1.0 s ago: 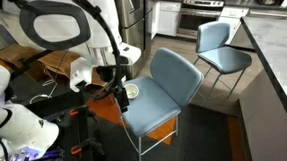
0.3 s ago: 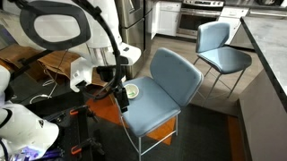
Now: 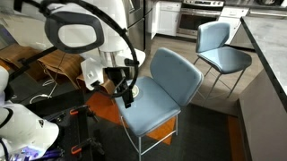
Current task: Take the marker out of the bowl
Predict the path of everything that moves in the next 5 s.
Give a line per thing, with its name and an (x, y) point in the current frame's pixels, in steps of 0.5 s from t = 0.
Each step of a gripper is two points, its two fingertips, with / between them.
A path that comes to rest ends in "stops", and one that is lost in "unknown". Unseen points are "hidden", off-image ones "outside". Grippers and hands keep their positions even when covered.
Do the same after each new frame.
green marker: hidden (130, 94) (130, 94) (130, 94) (130, 94) (130, 94) (130, 94) (130, 94) (133, 92) (139, 94) (145, 101)
gripper: (128, 107)/(120, 93) (136, 93)/(127, 84) (138, 89)/(128, 82) (138, 91)/(129, 85) (136, 92)/(129, 87) (135, 94)/(128, 90) (134, 96)/(128, 92) (132, 94)/(130, 93) (135, 91)/(133, 90) (142, 94)/(140, 93) (149, 101)/(147, 100)

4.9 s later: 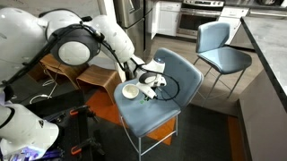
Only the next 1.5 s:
green marker: (144, 100) (147, 102) (148, 104) (150, 105)

